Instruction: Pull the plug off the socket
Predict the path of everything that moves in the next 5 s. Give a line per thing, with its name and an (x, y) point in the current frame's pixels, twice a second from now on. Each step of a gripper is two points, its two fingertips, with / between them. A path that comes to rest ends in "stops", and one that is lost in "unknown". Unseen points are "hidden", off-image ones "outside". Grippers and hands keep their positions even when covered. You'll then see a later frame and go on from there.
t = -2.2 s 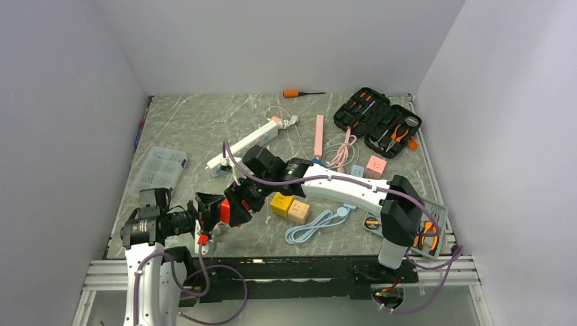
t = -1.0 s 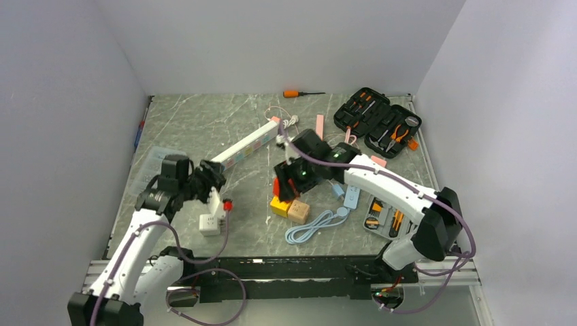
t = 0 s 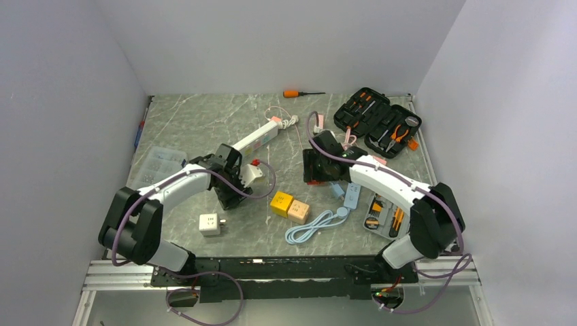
red cube socket: (315, 176) (303, 167) (291, 158) (291, 158) (291, 159) (291, 159) (291, 159) (291, 159) (291, 159) (291, 159) hidden
beige cube plug: (298, 212) (298, 212) (298, 212) (298, 212) (298, 212) (298, 212) (293, 215) (287, 219) hidden hidden hidden
robot's left gripper: (229, 193)/(236, 206) (226, 191)/(237, 211) (216, 169)/(230, 188) (209, 172)/(223, 189) (207, 168)/(221, 185) (203, 166)/(219, 183) (201, 166)/(218, 184) (200, 168)/(217, 186) (200, 171)/(217, 189) (198, 176)/(215, 195) (199, 176)/(215, 195)
robot's right gripper: (306, 178)/(322, 177) (281, 157)/(296, 155) (287, 158)/(302, 156) (284, 162)/(300, 159) (281, 149)/(304, 146) (306, 191)/(320, 188) (310, 199)/(321, 197) (302, 211)/(311, 208) (279, 226)/(286, 221) (253, 222)/(268, 212) (269, 184)/(290, 171)

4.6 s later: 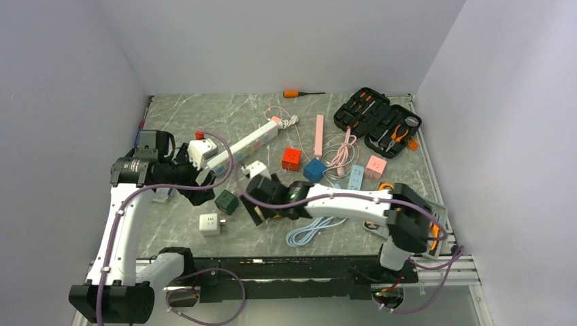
yellow cube socket: (279, 208) (280, 206) (280, 205) (280, 205) (280, 205) (278, 210) (276, 215) (274, 218) (274, 219) hidden hidden
robot's right gripper: (254, 214)/(274, 200) (267, 187)/(287, 175) (270, 201)/(288, 190) (274, 213)/(292, 202) (273, 172)/(279, 168) (282, 187)/(283, 186) (283, 206)/(285, 205) (277, 200)/(299, 188) (266, 224)/(288, 208) (264, 229)/(283, 214) (268, 228)/(281, 217)

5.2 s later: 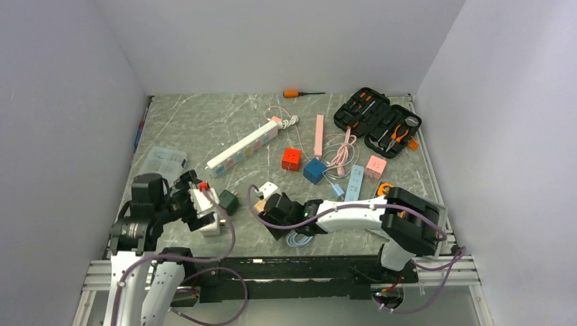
yellow cube socket: hidden (255, 190) (253, 200) (235, 211) (237, 207) (255, 201) (273, 195) (291, 189) (300, 188) stops
beige cube plug: (263, 208) (244, 186) (238, 192) (223, 200) (224, 199) (230, 188) (236, 177) (243, 167) stops
robot's left gripper: (203, 182)/(214, 210) (220, 197)/(220, 220) (228, 194)/(229, 210) (231, 195)/(229, 209) (229, 192)/(228, 205) (209, 170)/(207, 189) (205, 171)/(206, 178) (195, 161)/(198, 166) (185, 162)/(203, 177) (182, 165)/(203, 176) (178, 169)/(200, 178)
robot's right gripper: (272, 228)/(284, 217) (259, 204)/(269, 192) (253, 214)/(261, 202) (240, 223)/(247, 209) (242, 221)/(250, 206) (279, 234)/(287, 220) (282, 222)/(292, 211) (288, 201)/(301, 193) (293, 193)/(307, 186) (296, 188)/(311, 183) (288, 187)/(311, 180)

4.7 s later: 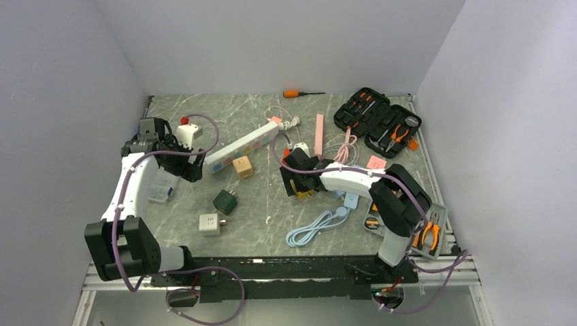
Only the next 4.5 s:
robot's left gripper: (180, 166)/(201, 177) (176, 168)/(198, 177) (172, 164)/(195, 172) (136, 156)/(162, 157) (143, 170)/(167, 165) (169, 170)/(193, 170) (171, 160)/(196, 161) (178, 161)/(203, 164) (178, 155)/(204, 157) (178, 155)/(204, 157)
robot's right gripper: (292, 189)/(313, 182) (284, 180)/(305, 173) (302, 139)/(329, 138) (362, 147)/(389, 155) (386, 154)/(409, 168) (386, 161)/(409, 174) (383, 157)/(407, 169) (373, 160)/(398, 167) stops

